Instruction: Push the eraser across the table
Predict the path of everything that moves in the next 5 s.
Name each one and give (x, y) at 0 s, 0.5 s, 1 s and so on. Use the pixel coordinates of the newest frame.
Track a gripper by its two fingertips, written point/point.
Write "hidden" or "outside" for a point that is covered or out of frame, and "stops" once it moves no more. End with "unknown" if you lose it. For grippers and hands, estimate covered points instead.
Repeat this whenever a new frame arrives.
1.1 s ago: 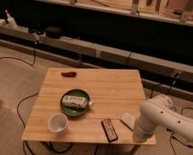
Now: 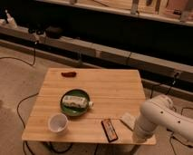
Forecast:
rectangular black eraser with orange label: (109, 130) (109, 130) (109, 130) (109, 130) (109, 130) (109, 130) (109, 130) (109, 130) (109, 130) (108, 131) (106, 131)
robot's right gripper: (136, 142)/(136, 139) (137, 142)/(136, 139) (137, 142)/(136, 139) (137, 142)/(136, 139) (137, 141)/(136, 138) (133, 131)/(132, 128) (127, 127)/(126, 124) (124, 128)/(123, 126) (117, 128)/(117, 125) (114, 129)/(113, 127) (112, 129)/(111, 127)

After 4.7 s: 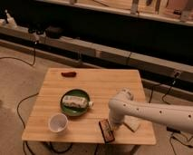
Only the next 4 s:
rectangular black eraser with orange label: (107, 131) (105, 131) (103, 132) (101, 132) (98, 133) (95, 134) (93, 135) (90, 136) (89, 137)
robot's right gripper: (113, 129)/(113, 127) (111, 130)/(111, 127) (109, 129)/(109, 127) (107, 129)/(107, 127) (104, 130)/(104, 127) (101, 131)/(100, 129) (98, 131)/(97, 129) (96, 132)/(95, 130) (94, 133)/(93, 131)

